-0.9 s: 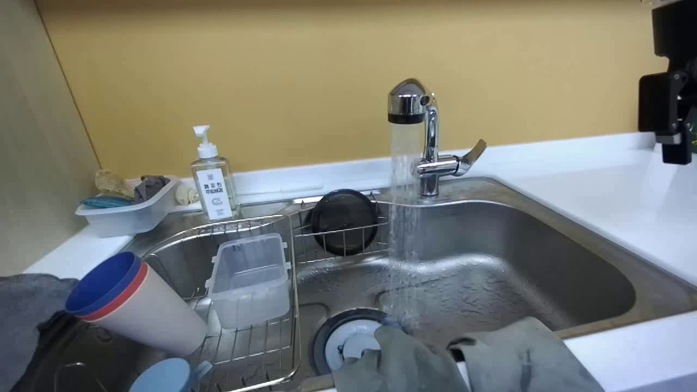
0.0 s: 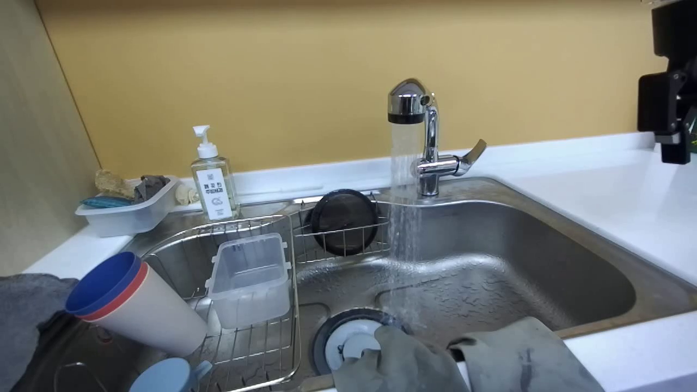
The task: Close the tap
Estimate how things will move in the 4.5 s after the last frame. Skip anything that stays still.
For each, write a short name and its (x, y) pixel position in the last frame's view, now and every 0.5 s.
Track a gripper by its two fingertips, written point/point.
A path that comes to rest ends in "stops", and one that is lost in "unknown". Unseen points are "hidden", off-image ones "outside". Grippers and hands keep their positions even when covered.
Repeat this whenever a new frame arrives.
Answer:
black robot gripper: (674, 160)/(696, 144) (629, 134)/(689, 115) (555, 118)/(604, 102) (529, 120)/(576, 111) (503, 123)/(547, 119) (480, 127)/(521, 127) (462, 132)/(499, 137) (449, 136)/(485, 142) (447, 137)/(483, 144) (444, 136)/(479, 146)

